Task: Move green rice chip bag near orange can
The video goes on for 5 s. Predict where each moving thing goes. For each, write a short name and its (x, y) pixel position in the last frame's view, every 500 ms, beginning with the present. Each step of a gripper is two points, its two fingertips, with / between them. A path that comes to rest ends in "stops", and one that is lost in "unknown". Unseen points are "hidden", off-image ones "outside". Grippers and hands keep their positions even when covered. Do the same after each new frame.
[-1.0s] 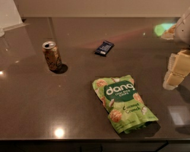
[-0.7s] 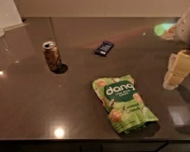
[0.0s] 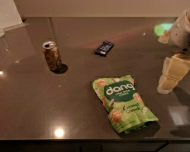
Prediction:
green rice chip bag: (123, 103) (123, 103) (123, 103) (123, 103) (123, 103) (123, 103) (123, 102) (122, 96) (118, 86) (113, 75) (102, 68)
robot gripper: (161, 91)/(159, 40) (150, 101)/(155, 51) (139, 110)/(152, 61) (130, 119)/(147, 71) (124, 127)/(141, 82) (120, 130)/(135, 89) (120, 131)/(130, 104) (119, 122)/(124, 112) (116, 107)/(120, 100) (111, 95)/(115, 89) (101, 86)/(104, 80)

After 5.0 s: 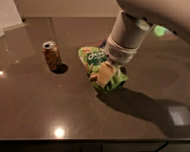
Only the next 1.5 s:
green rice chip bag: (102, 68) (92, 66) (84, 64) (80, 63)
robot gripper: (101, 86)/(104, 80) (91, 82)/(94, 76) (83, 79)/(86, 74) (79, 78)/(82, 73)

